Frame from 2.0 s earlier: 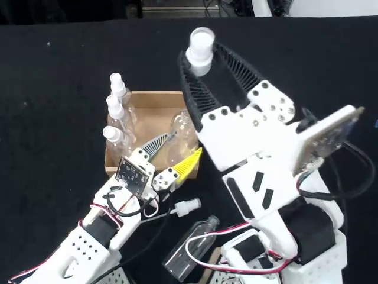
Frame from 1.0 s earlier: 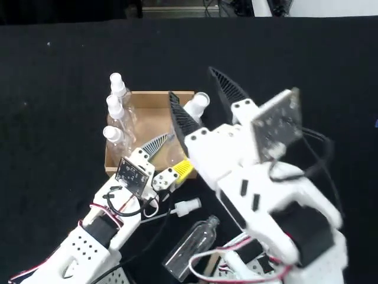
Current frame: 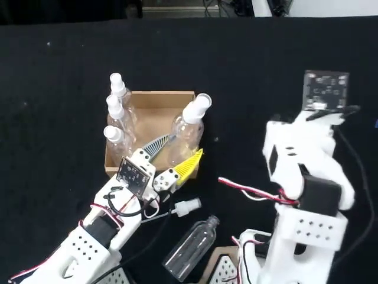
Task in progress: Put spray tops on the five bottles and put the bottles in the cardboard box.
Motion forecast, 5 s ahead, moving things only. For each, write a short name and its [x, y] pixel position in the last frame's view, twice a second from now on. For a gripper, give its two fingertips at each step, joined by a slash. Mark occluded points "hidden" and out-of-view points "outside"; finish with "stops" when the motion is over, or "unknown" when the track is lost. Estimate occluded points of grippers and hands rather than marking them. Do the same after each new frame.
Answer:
white spray top: [194, 112] [194, 112] [190, 110] [186, 107] [188, 108] [194, 113] [197, 115] [195, 118] [195, 118] [198, 117] [207, 114]
clear plastic bottle: [185, 140] [185, 140] [181, 137] [178, 134] [180, 134] [186, 137] [189, 139] [188, 138] [189, 137] [194, 135] [203, 132]
left gripper: [176, 134]/[203, 149] [176, 134]/[203, 149] [172, 131]/[200, 146] [169, 128]/[197, 143] [170, 128]/[199, 143] [175, 132]/[203, 146] [179, 133]/[204, 150] [178, 133]/[204, 150] [178, 134]/[206, 156] [181, 135]/[211, 167] [182, 136]/[215, 175]
right gripper: [273, 117]/[280, 115] [219, 156]/[233, 151] [193, 148]/[219, 132] [168, 140]/[204, 112] [163, 135]/[205, 106] [169, 138]/[209, 111] [170, 138]/[212, 112] [170, 136]/[208, 115] [172, 136]/[206, 117] [176, 134]/[210, 118] [185, 131]/[218, 117]

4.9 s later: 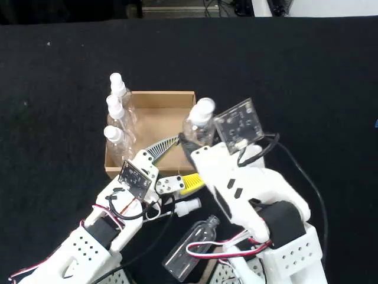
white spray top: [201, 115] [232, 106] [264, 97] [231, 80] [200, 69] [183, 77] [178, 79] [173, 81] [169, 82] hidden hidden
clear plastic bottle: [197, 134] [225, 124] [253, 115] [221, 101] [192, 92] [176, 98] [174, 100] [171, 101] [170, 102] [174, 103] [177, 104]
left gripper: [183, 136]/[215, 176] [177, 134]/[213, 173] [171, 133]/[212, 170] [88, 125]/[108, 140] [25, 123]/[29, 120] [41, 139]/[45, 137] [48, 137]/[51, 135] [54, 135]/[58, 133] [59, 133]/[63, 131] stops
right gripper: [180, 133]/[213, 118] [208, 121]/[241, 112] [236, 109]/[269, 105] [205, 94]/[236, 90] [177, 85]/[206, 80] [162, 93]/[190, 87] [160, 95]/[186, 88] [158, 97]/[183, 89] [157, 99]/[181, 90] [159, 100]/[186, 91] [162, 101]/[190, 91]

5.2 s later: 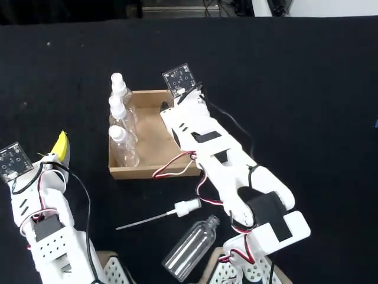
left gripper: [60, 133]/[63, 131] [60, 133]/[63, 131] [60, 133]/[63, 131] [61, 136]/[65, 134] [64, 140]/[68, 138] [46, 116]/[52, 115] [84, 95]/[145, 122] [153, 172]/[180, 198] [192, 222]/[201, 245] [185, 234]/[197, 259] [179, 243]/[190, 274]
right gripper: [164, 102]/[192, 92] [167, 94]/[194, 85] [170, 86]/[197, 78] [204, 102]/[227, 95] [260, 135]/[275, 127] [313, 151]/[325, 148] [341, 169]/[353, 167] outside outside outside outside

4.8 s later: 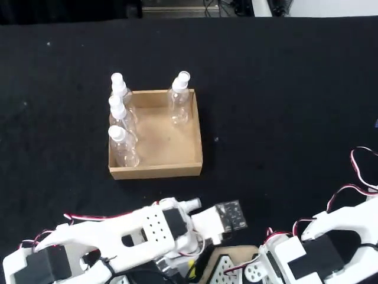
clear plastic bottle: [189, 248] [188, 246] [187, 243] [182, 237] [181, 240] [179, 233] [180, 233] [185, 232] [184, 232] [188, 205] [195, 163]
left gripper: [180, 243]/[192, 276] [177, 243]/[187, 271] [175, 243]/[182, 266] [171, 232]/[178, 256] [167, 233]/[172, 259] [159, 231]/[165, 260] [161, 231]/[167, 260] [166, 230]/[173, 259] [165, 229]/[172, 257] [168, 205]/[176, 231] [174, 167]/[182, 195]

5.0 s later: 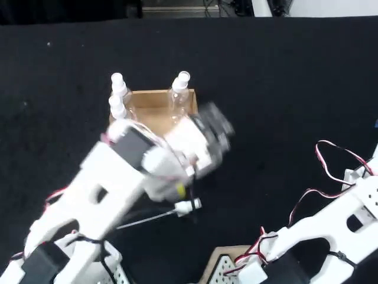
clear plastic bottle: [195, 163] [129, 54] [1, 98] [7, 114] [14, 130] [14, 133] [13, 133] [11, 131] [9, 129] [9, 127] [16, 126]
white spray top: [172, 212] [172, 212] [172, 212] [172, 212] [172, 212] [171, 215] [169, 220] [210, 202] [262, 179] [303, 160] [298, 154]
left gripper: [174, 167]/[182, 195] [112, 83]/[139, 93] [0, 112]/[18, 111] [7, 130]/[26, 130] [13, 147]/[35, 150] [14, 150]/[36, 153] [13, 150]/[36, 153] [11, 148]/[33, 149] [9, 145]/[31, 145] [9, 143]/[30, 141] [18, 140]/[39, 134]
right gripper: outside [361, 175]/[371, 175] [288, 166]/[302, 163] [242, 191]/[249, 179] [195, 217]/[195, 194] [185, 224]/[185, 204] [184, 227]/[185, 211] [223, 212]/[227, 200] [271, 194]/[280, 184] [308, 178]/[320, 171] [301, 173]/[313, 167]

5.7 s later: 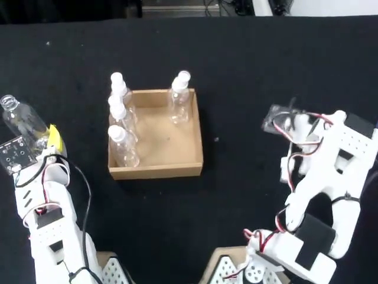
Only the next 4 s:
white spray top: [292, 145] [294, 151] [297, 150] [313, 171] [317, 178] [318, 181] [319, 184] hidden hidden
right gripper: [291, 167]/[304, 162] [288, 169]/[301, 167] [283, 167]/[291, 159] [293, 175]/[299, 164] [295, 178]/[301, 167] [296, 180]/[302, 168] [297, 180]/[305, 169] [303, 172]/[313, 165] [306, 169]/[317, 162]

